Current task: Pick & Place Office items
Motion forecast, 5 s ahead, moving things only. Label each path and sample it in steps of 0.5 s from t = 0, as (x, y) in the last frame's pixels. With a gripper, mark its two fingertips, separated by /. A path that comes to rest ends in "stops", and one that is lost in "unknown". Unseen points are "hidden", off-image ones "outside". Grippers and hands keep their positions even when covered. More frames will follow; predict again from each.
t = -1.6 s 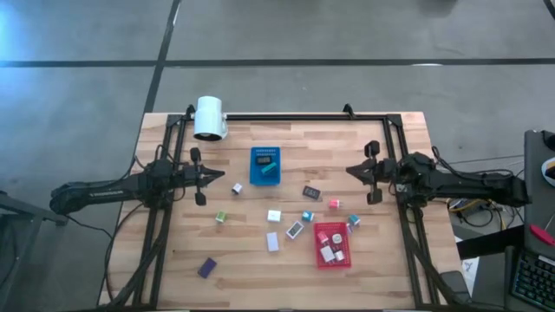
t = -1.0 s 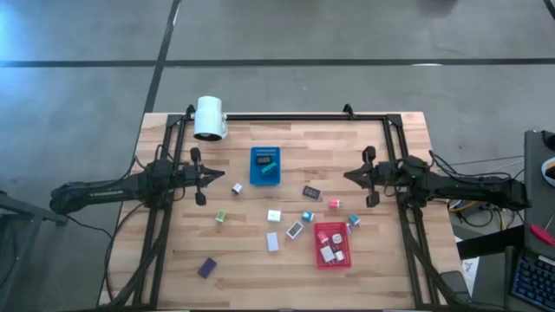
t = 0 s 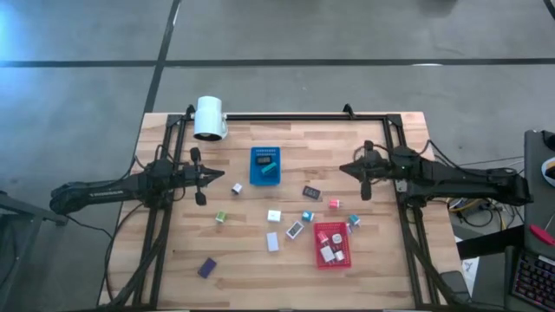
dark purple eraser: (311, 192) (311, 192) (311, 192) hidden hidden hidden hidden (311, 178) (330, 172) (345, 168) (346, 168)
left gripper: (225, 172)/(225, 174) (225, 172)/(225, 174) (225, 172)/(225, 174) (225, 172)/(225, 174) (225, 172)/(225, 174) (225, 172)/(225, 174) (225, 172)/(225, 174) (225, 172)/(225, 174) (225, 172)/(225, 174) (224, 169)/(224, 171) (223, 159)/(223, 161)
right gripper: (339, 167)/(339, 169) (326, 173)/(324, 180) (312, 178)/(308, 192) (311, 181)/(306, 196) (313, 184)/(308, 199) (312, 180)/(307, 194) (311, 177)/(307, 189) (312, 172)/(309, 184) (331, 168)/(328, 180) (345, 164)/(343, 177) (346, 164)/(343, 176)

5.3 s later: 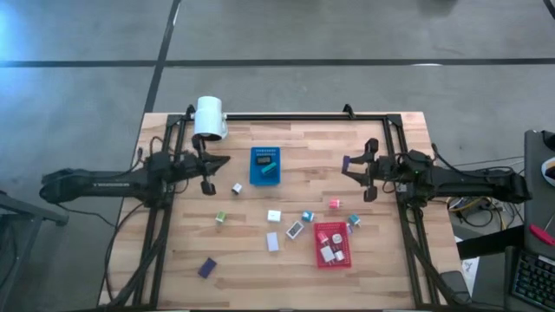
dark purple eraser: (345, 164) (334, 159) (322, 161) (312, 161) (307, 161) (306, 161) (305, 162) (295, 162) (271, 159) (246, 158) (225, 163)
left gripper: (231, 157)/(231, 159) (265, 150)/(265, 163) (303, 135)/(304, 159) (310, 146)/(307, 170) (312, 151)/(308, 173) (311, 154)/(307, 170) (311, 156)/(307, 170) (302, 156)/(298, 169) (277, 152)/(275, 165) (250, 151)/(251, 165) (228, 154)/(227, 169)
right gripper: (345, 159)/(342, 172) (333, 155)/(330, 168) (321, 157)/(319, 170) (311, 156)/(309, 169) (307, 156)/(305, 169) (306, 156)/(305, 169) (308, 154)/(306, 170) (320, 150)/(318, 169) (342, 156)/(341, 167) (353, 166)/(353, 168) (354, 172)/(354, 174)

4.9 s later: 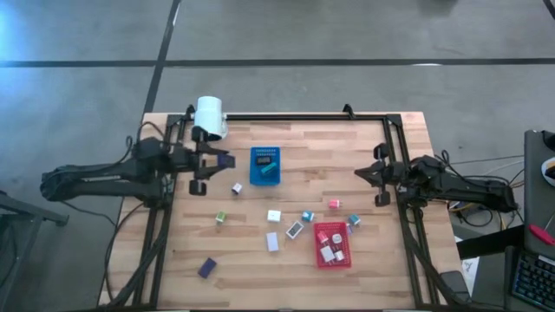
dark purple eraser: (226, 161) (220, 169) (213, 176) (212, 177) (208, 158) (240, 149) (261, 157) (265, 162) hidden hidden (265, 165)
left gripper: (229, 153)/(228, 167) (222, 161)/(221, 175) (215, 169)/(214, 182) (214, 170)/(213, 183) (208, 149)/(210, 162) (242, 141)/(243, 155) (264, 151)/(264, 163) (266, 157)/(265, 169) (266, 159)/(264, 170) (267, 157)/(264, 172) (263, 139)/(261, 146)

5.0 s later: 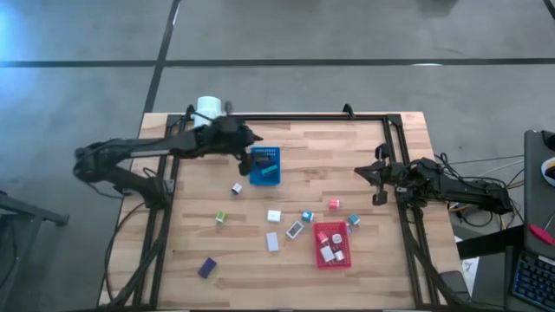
left gripper: (263, 139)/(261, 146) (237, 152)/(237, 155) (229, 159)/(229, 160) (225, 163)/(225, 165) (221, 166)/(221, 168) stops
right gripper: (354, 169)/(354, 171) (354, 169)/(354, 171) (353, 169)/(353, 171) (353, 169)/(353, 171) (352, 169)/(352, 171) (352, 169)/(352, 171) (352, 169)/(352, 171) (351, 179)/(354, 185) (348, 189)/(351, 203) (344, 205)/(349, 222) (344, 211)/(350, 228)

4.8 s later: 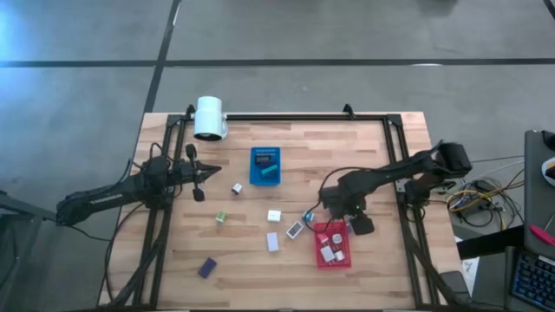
blue and white sharpener: (354, 220) hidden hidden hidden hidden (317, 174) (340, 171) (356, 169) (360, 169) stops
right gripper: (343, 210)/(349, 228) (345, 212)/(351, 227) (347, 214)/(353, 226) (347, 212)/(352, 223) (333, 192)/(337, 204) (318, 171)/(322, 185) (340, 164)/(340, 178) (358, 163)/(356, 177) (361, 163)/(359, 176) stops

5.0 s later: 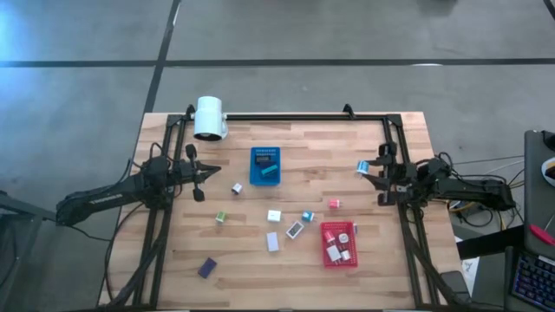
blue and white sharpener: (362, 168) hidden hidden hidden hidden hidden hidden hidden (336, 243) stops
right gripper: (364, 162)/(362, 175) (354, 184)/(355, 196) (344, 206)/(348, 218) (334, 228)/(341, 239) (334, 232)/(341, 243) (333, 236)/(341, 246) (329, 233)/(338, 245) (323, 224)/(333, 240) (332, 202)/(340, 216) (363, 159)/(363, 162) (366, 158)/(366, 159)

